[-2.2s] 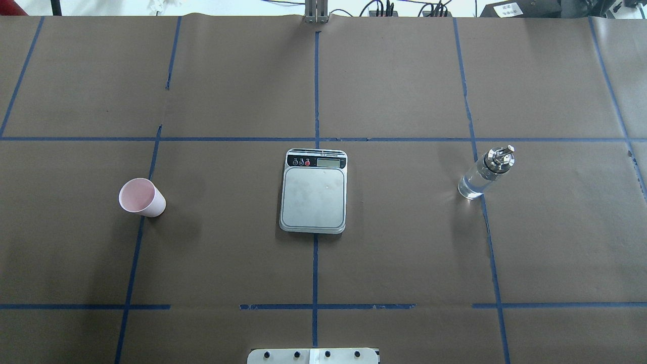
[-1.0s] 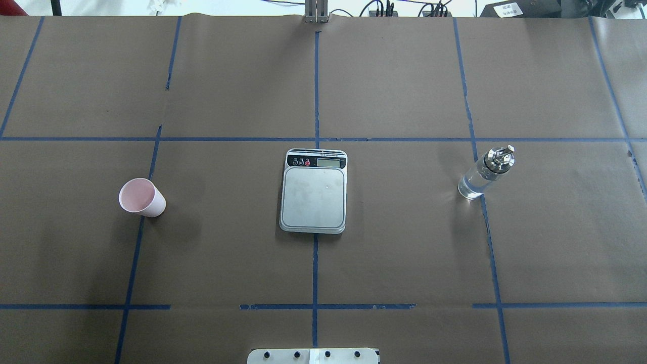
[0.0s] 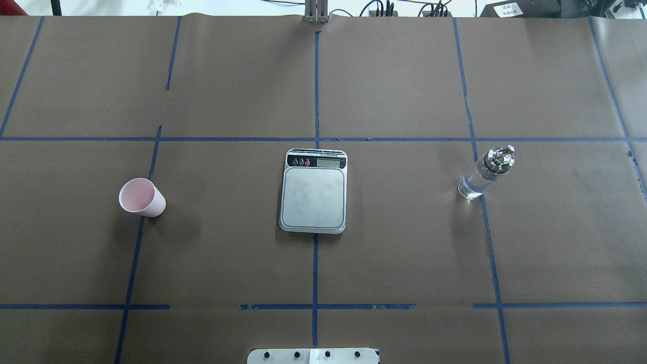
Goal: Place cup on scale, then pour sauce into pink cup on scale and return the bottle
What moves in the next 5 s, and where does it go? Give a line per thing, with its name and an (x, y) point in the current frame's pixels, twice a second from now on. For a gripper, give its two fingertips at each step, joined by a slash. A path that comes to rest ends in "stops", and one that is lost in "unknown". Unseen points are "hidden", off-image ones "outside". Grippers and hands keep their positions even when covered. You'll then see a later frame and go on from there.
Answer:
pink cup: (143, 197) (143, 197) (143, 197) (143, 197) (143, 197) (143, 197) (169, 192) (219, 181) (268, 171) (289, 173) (309, 174)
robot's left gripper: outside outside (32, 113)/(66, 116) (83, 158)/(107, 158) (102, 183)/(126, 184) (115, 195)/(132, 197) (125, 197)/(126, 197) (156, 183)/(157, 183) (251, 166)/(252, 166) (298, 165)/(299, 165) (298, 171)/(304, 171)

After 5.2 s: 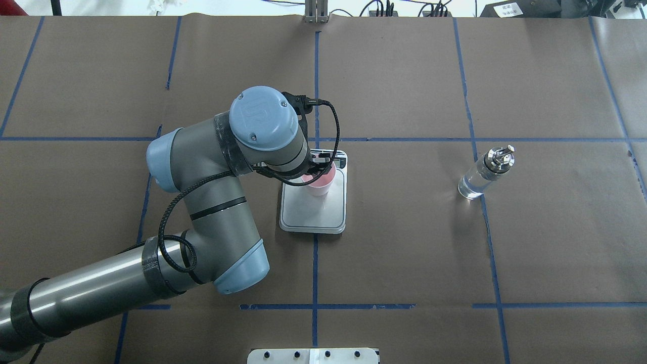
robot's left gripper: (291, 171)/(310, 170) (237, 156)/(279, 162) (90, 98)/(132, 119) outside outside outside outside outside stops
robot's right gripper: outside outside outside (615, 134)/outside (532, 172)/(577, 172) (483, 205)/(527, 205) (462, 210)/(502, 209) (457, 201)/(495, 200) (455, 191)/(493, 189) (461, 179)/(500, 177) (462, 171)/(501, 171)

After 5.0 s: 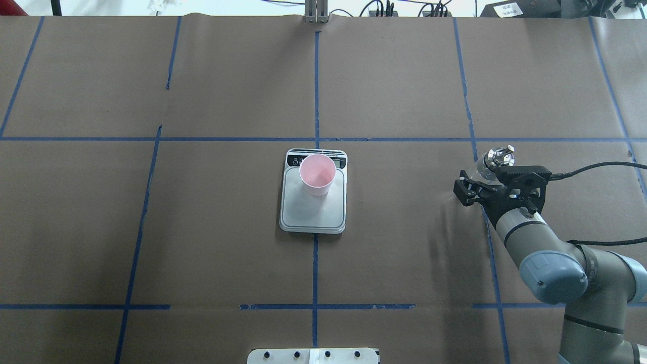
clear bottle with metal spout: (485, 173) (485, 173) (484, 172) (482, 170) (477, 165) (464, 150) (453, 140) (448, 138) (420, 135) (408, 134) (401, 133)
robot's right gripper: (462, 172)/(501, 171) (461, 169)/(500, 169) (461, 169)/(499, 169) (463, 163)/(490, 163) (461, 157)/(489, 156) (444, 142)/(473, 138) (436, 132)/(466, 124) (437, 133)/(464, 118) (409, 132)/(431, 114) (392, 139)/(407, 121) (392, 136)/(400, 117)

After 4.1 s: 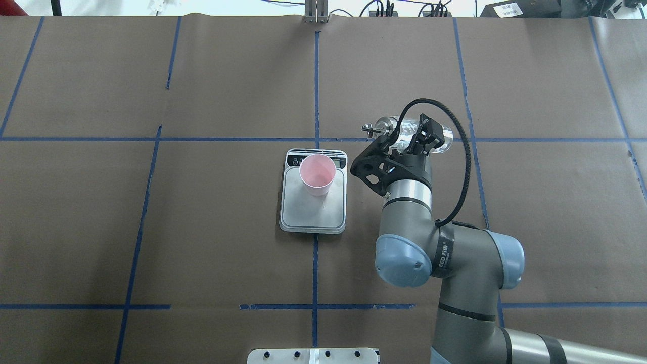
clear bottle with metal spout: (412, 134) (406, 134) (399, 133) (394, 132) (394, 132) (394, 132) (394, 132) (394, 132) (393, 132) (390, 133) (377, 137)
robot's right gripper: (402, 135)/(422, 117) (392, 139)/(404, 120) (391, 135)/(398, 116) (392, 133)/(394, 114) (392, 133)/(393, 114) (392, 132)/(393, 114) (392, 132)/(393, 113) (391, 132)/(393, 114) (391, 133)/(392, 114) (388, 132)/(392, 114) (367, 138)/(385, 121)

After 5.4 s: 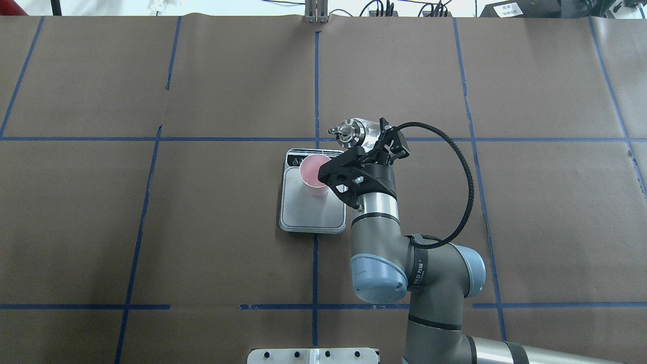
clear bottle with metal spout: (367, 138) (377, 137) (422, 147) (458, 157) (479, 172) (479, 182) (479, 185) stops
robot's right gripper: (356, 135)/(381, 120) (349, 132)/(379, 126) (400, 144)/(429, 144) (439, 153)/(468, 153) (461, 164)/(489, 166) (460, 173)/(487, 174) (459, 176)/(487, 176) (461, 176)/(488, 176) (461, 177)/(489, 177) (456, 179)/(495, 179) (455, 179)/(494, 179)

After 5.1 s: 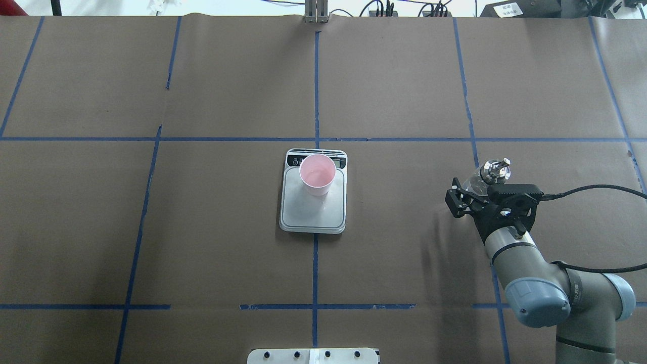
robot's right gripper: (455, 180)/(494, 179) (451, 198)/(491, 196) (471, 213)/(511, 209) (492, 213)/(532, 206) (535, 176)/(576, 164) (599, 154)/(639, 138) outside outside outside outside outside

